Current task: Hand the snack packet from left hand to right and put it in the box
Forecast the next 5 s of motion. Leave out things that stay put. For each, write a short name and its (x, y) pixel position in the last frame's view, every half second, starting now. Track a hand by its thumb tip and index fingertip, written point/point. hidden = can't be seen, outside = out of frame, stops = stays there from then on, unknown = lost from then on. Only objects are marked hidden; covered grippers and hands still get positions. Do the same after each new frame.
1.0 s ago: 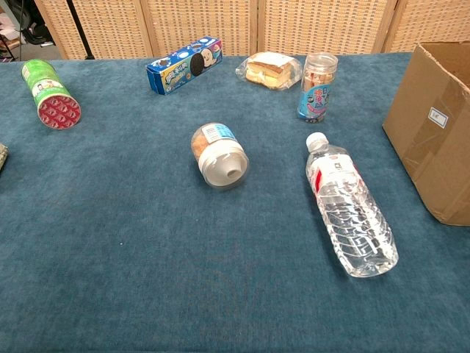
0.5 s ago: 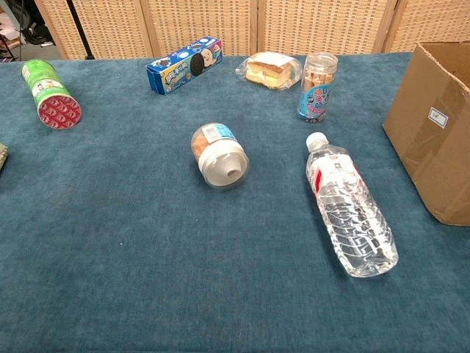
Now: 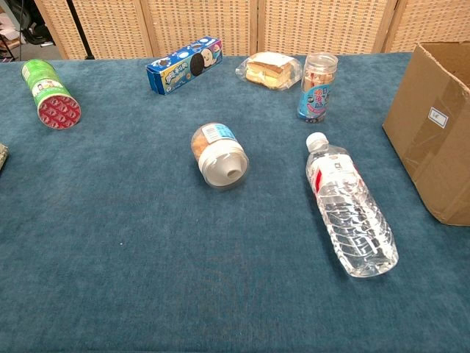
orange and white snack packet: (1, 156) (0, 156) (1, 134) (144, 166) (200, 212) (207, 229) (204, 230) (205, 230) (205, 230) (205, 230) (204, 238)
clear jar with white lid: (220, 155) (220, 155) (220, 155) (220, 155) (235, 150) (227, 153) (218, 156) (225, 154) stops
left robot hand: outside outside outside (145, 179)/(193, 146) (175, 215)/(233, 180) (113, 170)/(174, 68) outside outside outside outside outside
right robot hand: outside outside outside outside outside outside outside (469, 118)/(400, 49) (329, 261)/(214, 189) (267, 266)/(164, 212) (223, 244)/(184, 223)

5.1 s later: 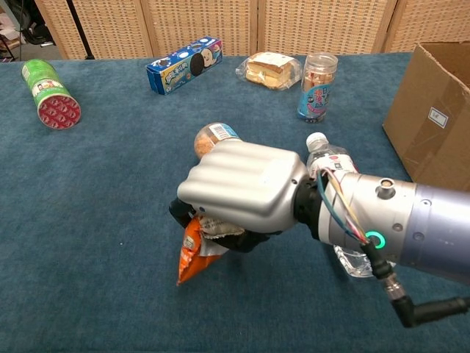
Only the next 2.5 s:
orange and white snack packet: (204, 240) (268, 81) hidden hidden hidden hidden
right robot hand: (214, 239)/(188, 225) (285, 82)/(258, 75) outside outside outside outside

